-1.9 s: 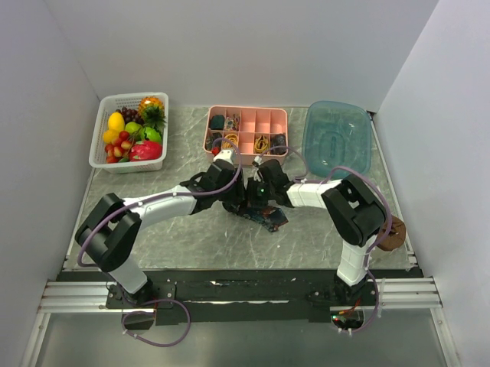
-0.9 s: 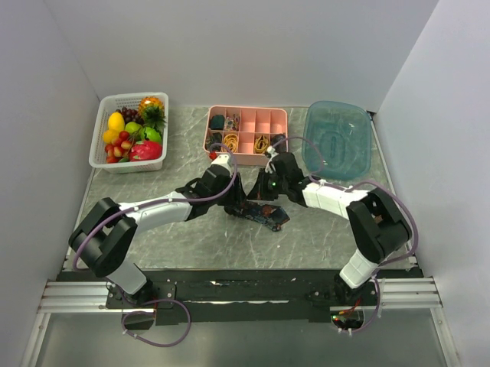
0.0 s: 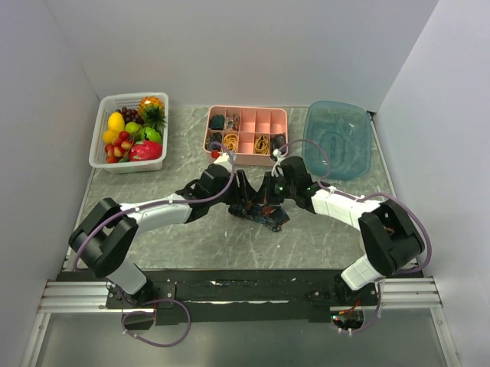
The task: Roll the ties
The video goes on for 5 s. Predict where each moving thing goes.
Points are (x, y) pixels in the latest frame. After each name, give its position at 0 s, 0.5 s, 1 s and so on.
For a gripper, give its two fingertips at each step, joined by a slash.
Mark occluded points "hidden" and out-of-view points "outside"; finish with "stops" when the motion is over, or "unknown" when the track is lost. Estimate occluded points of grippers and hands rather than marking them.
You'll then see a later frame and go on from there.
dark floral tie: (260, 213) (260, 213) (259, 212) (259, 211) (260, 211) (259, 211) (259, 211) (256, 210) (250, 209) (246, 212) (251, 214)
robot's left gripper: (244, 194)/(256, 194) (238, 190)/(253, 188) (218, 188)/(233, 184) (215, 204)/(231, 199) (225, 205)/(238, 199) (236, 205)/(247, 200) (244, 203)/(250, 200) (242, 200)/(247, 198) (235, 193)/(242, 193) (233, 194)/(241, 195) (234, 199)/(242, 202)
robot's right gripper: (253, 200)/(253, 200) (251, 197)/(251, 197) (241, 200)/(241, 200) (246, 202)/(246, 202) (253, 207)/(253, 207) (254, 208)/(254, 208) (256, 211)/(256, 211) (253, 210)/(253, 210) (246, 207)/(246, 207) (251, 202)/(251, 202) (256, 213)/(256, 213)

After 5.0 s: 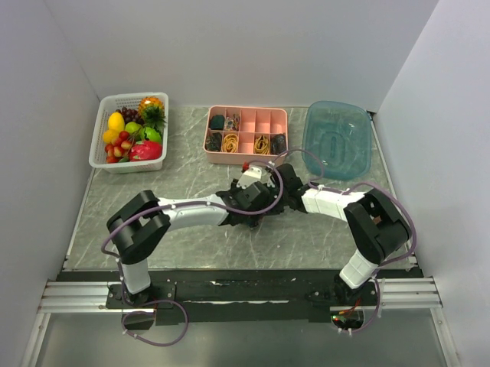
dark floral tie: (251, 214) hidden hidden hidden hidden hidden hidden hidden (257, 229) stops
robot's left gripper: (234, 199)/(242, 202) (235, 201)/(249, 205) (241, 206)/(257, 210) (244, 209)/(260, 212) (246, 214)/(262, 218) (254, 220)/(270, 224) (254, 221)/(271, 226) (243, 205)/(267, 209) (248, 234)/(248, 234) (265, 254)/(265, 254) (265, 248)/(265, 248)
robot's right gripper: (256, 213)/(256, 213) (257, 215)/(257, 215) (261, 213)/(261, 213) (264, 211)/(264, 211) (265, 220)/(265, 220) (264, 218)/(264, 218) (264, 217)/(264, 217) (270, 211)/(270, 211) (270, 205)/(270, 205) (260, 216)/(260, 216) (261, 219)/(261, 219)

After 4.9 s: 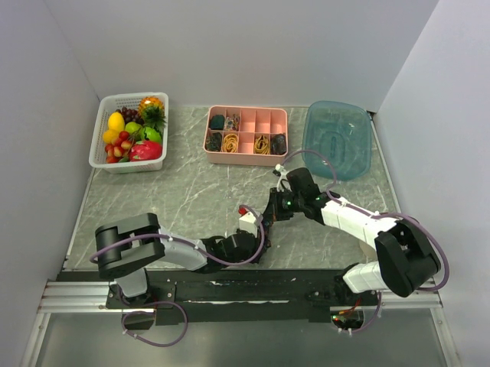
dark floral tie: (259, 230) (256, 224) (255, 221) (254, 219) (253, 218) (251, 218) stops
robot's left gripper: (266, 249)/(266, 249) (262, 239)/(262, 239) (262, 237)/(262, 237) (262, 236)/(262, 236) (261, 236)/(261, 236) (254, 235)/(254, 235) (243, 236)/(255, 240) (226, 236)/(248, 241) (222, 232)/(238, 225) (231, 237)/(243, 225) (235, 229)/(246, 217)
robot's right gripper: (261, 219)/(261, 219) (261, 220)/(261, 220) (261, 213)/(261, 213) (250, 200)/(250, 200) (248, 211)/(248, 211) (249, 214)/(249, 214) (250, 205)/(250, 205) (252, 201)/(252, 201) (263, 190)/(271, 191) (252, 194)/(269, 196) (246, 207)/(261, 209)

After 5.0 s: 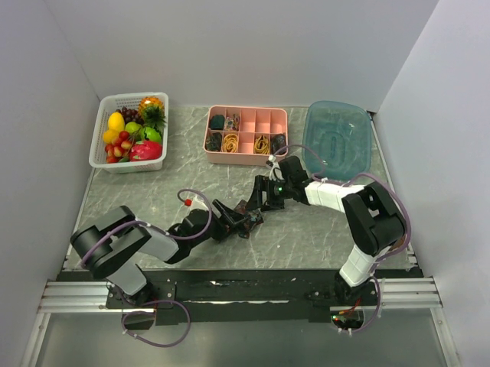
dark floral tie: (247, 217) (248, 215) (249, 213) (249, 212) (248, 211) (248, 211) (247, 211) (246, 211) (244, 209) (243, 208) (245, 216)
robot's left gripper: (236, 228)/(246, 216) (239, 223)/(247, 215) (240, 220)/(248, 211) (239, 218)/(247, 210) (231, 217)/(244, 207) (231, 216)/(244, 205) (233, 213)/(245, 204) (236, 211)/(245, 204) (239, 208)/(244, 205) (238, 205)/(243, 202) (241, 214)/(246, 212)
robot's right gripper: (246, 207)/(261, 209) (245, 208)/(256, 209) (245, 209)/(250, 210) (244, 207)/(249, 209) (245, 203)/(259, 205) (247, 200)/(264, 202) (246, 203)/(257, 205) (245, 206)/(251, 207) (244, 205)/(248, 207) (244, 201)/(255, 206) (251, 204)/(263, 209)

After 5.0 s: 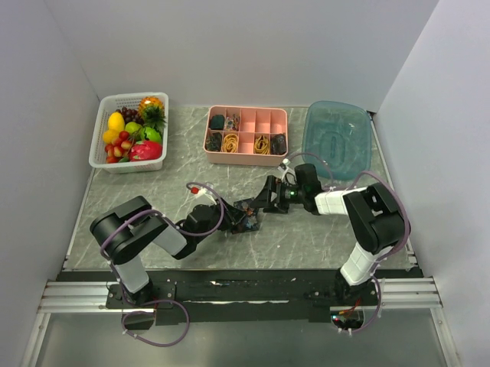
robot's left gripper: (241, 214)/(246, 212) (241, 211)/(246, 209) (242, 210)/(247, 208) (242, 208)/(247, 206) (239, 206)/(244, 205) (240, 209)/(245, 207) (241, 208)/(245, 207) (239, 208)/(243, 206) (235, 207)/(239, 205) stops
robot's right gripper: (251, 204)/(263, 209) (252, 196)/(263, 200) (246, 190)/(255, 194) (239, 200)/(247, 203) (240, 201)/(248, 205) (247, 192)/(256, 195) (235, 194)/(242, 197) (236, 201)/(241, 206) (238, 204)/(241, 209) (236, 211)/(238, 214) (237, 213)/(237, 213)

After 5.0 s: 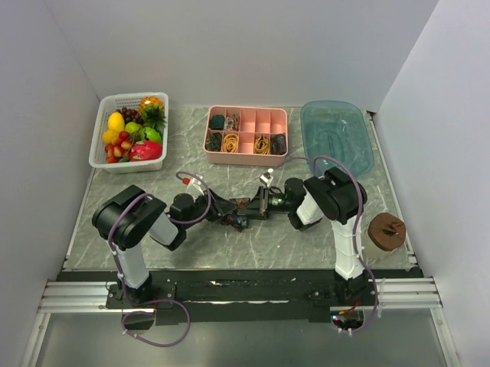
dark floral tie: (236, 213) (238, 202) (237, 194) (238, 191) (237, 189) (237, 187) (236, 172) (240, 145) (247, 138) stops
robot's left gripper: (234, 206)/(238, 205) (224, 191)/(236, 186) (209, 186)/(224, 181) (217, 184)/(229, 180) (224, 188)/(232, 185) (226, 186)/(234, 183) (213, 171)/(230, 167) (200, 171)/(219, 165) (195, 175)/(215, 169) stops
robot's right gripper: (237, 213)/(237, 213) (238, 204)/(238, 204) (239, 197)/(239, 197) (238, 193)/(238, 193) (236, 190)/(236, 190) (236, 188)/(236, 188) (234, 171)/(234, 171) (243, 148)/(243, 148) (248, 139)/(249, 139) stops

